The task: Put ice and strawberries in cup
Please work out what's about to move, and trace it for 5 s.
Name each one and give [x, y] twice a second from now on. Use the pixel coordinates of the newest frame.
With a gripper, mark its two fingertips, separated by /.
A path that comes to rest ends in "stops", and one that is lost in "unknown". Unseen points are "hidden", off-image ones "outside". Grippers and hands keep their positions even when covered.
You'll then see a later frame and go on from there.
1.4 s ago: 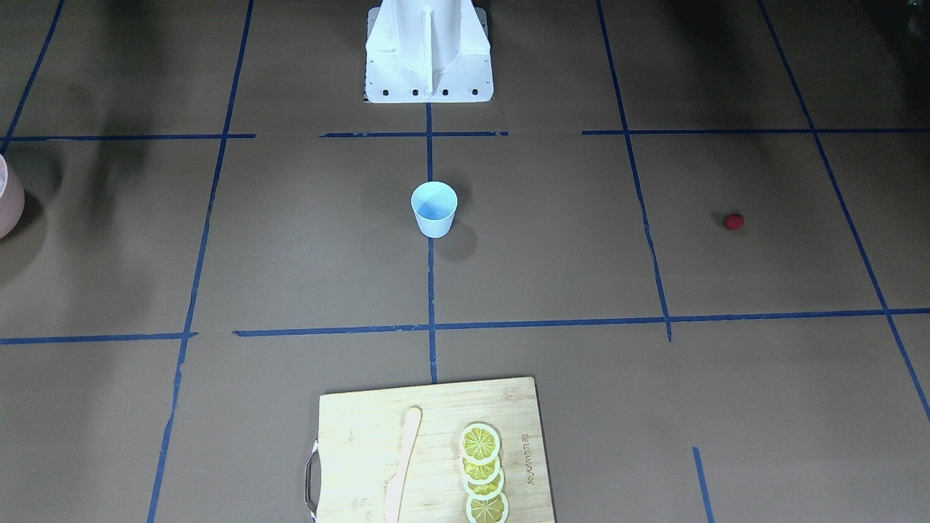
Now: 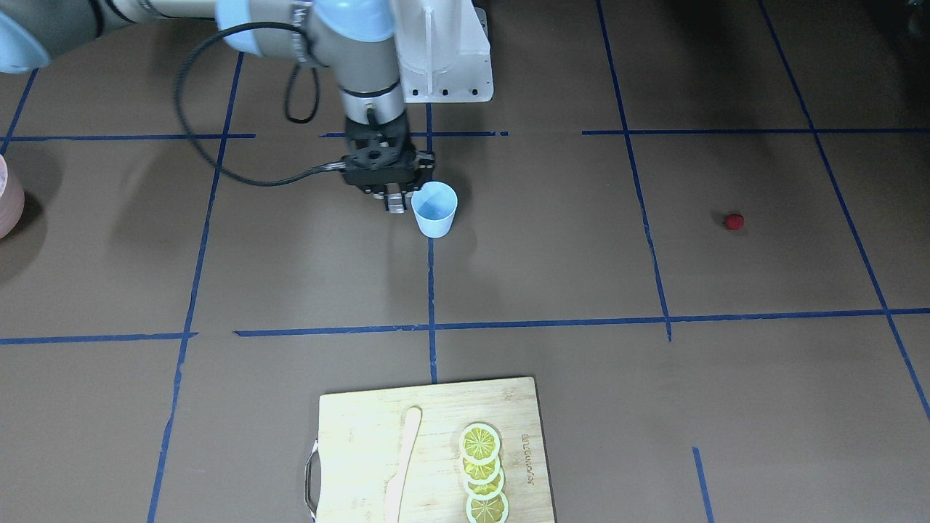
left gripper: [385, 208]/[405, 206] [383, 204]/[416, 203] [380, 200]/[427, 200] [378, 196]/[438, 196] [252, 196]/[309, 192] [117, 195]/[170, 188] [0, 195]/[49, 185] outside outside outside outside

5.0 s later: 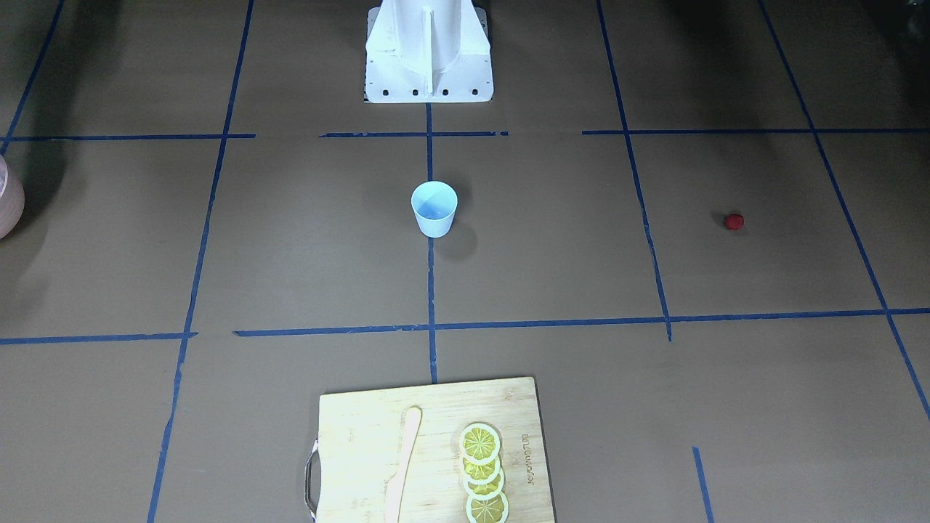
clear ice cube: hidden hidden hidden hidden hidden hidden hidden hidden [171, 224] [243, 210] [357, 187]
left gripper: outside outside outside outside outside outside outside outside [164, 232]/[186, 224] [234, 217]/[257, 211] [347, 192]/[370, 191]

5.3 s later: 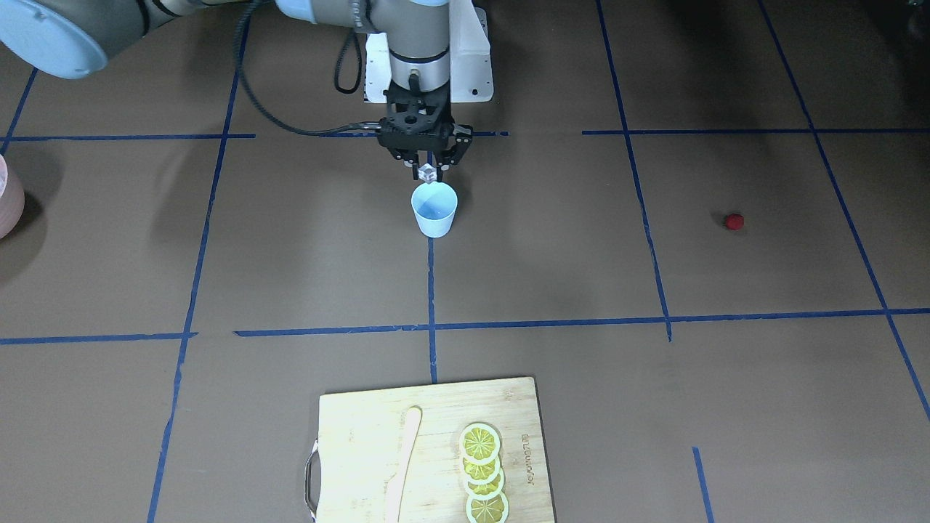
clear ice cube: [427, 173] [432, 181] [434, 190] [432, 203] [430, 215] stops
left gripper: [416, 177]/[439, 179] [420, 185]/[442, 187] [411, 192]/[439, 193] [375, 197]/[421, 199] [328, 202]/[390, 203] [175, 200]/[221, 196] [22, 198]/[52, 188] outside outside outside outside

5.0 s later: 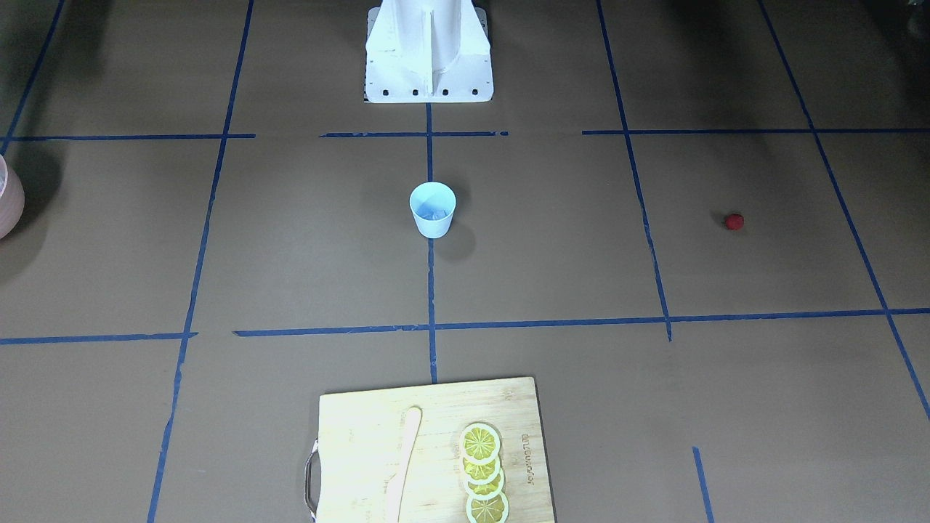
clear ice cube: hidden hidden hidden hidden hidden hidden [115, 224] [249, 213] [365, 204] [398, 199] [431, 195]
left gripper: outside outside outside outside outside outside [104, 225]/[125, 218] [240, 214]/[259, 209] [356, 204]/[375, 202] [389, 201]/[408, 200] [423, 198]/[440, 198]

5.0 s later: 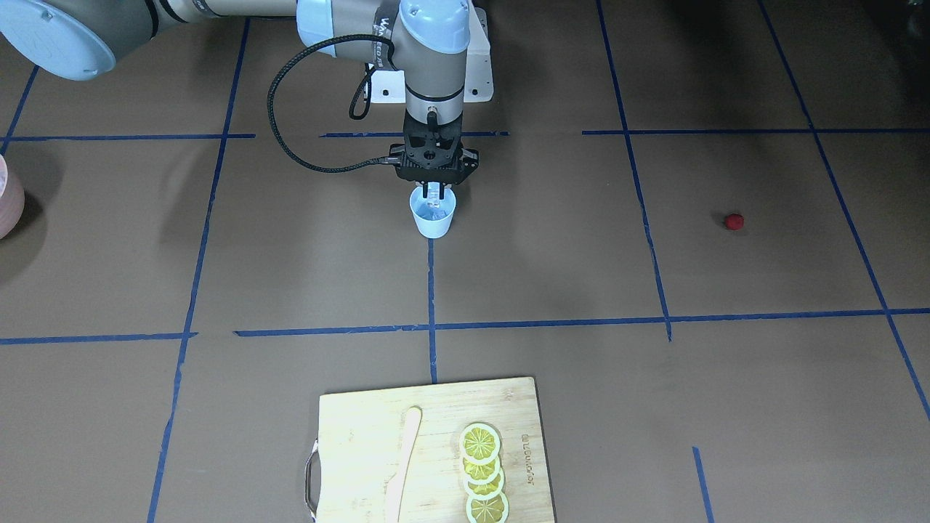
clear ice cube: [433, 195] [432, 202] [432, 210] stops
left gripper: [424, 198]/[442, 198] [389, 208]/[425, 208] [354, 218]/[408, 218] [239, 233]/[309, 227] [42, 253]/[122, 234] outside outside outside outside outside outside
right gripper: outside outside outside outside outside outside outside [872, 194]/[909, 201] [787, 202]/[838, 208] [744, 211]/[798, 216] [726, 220]/[777, 225]

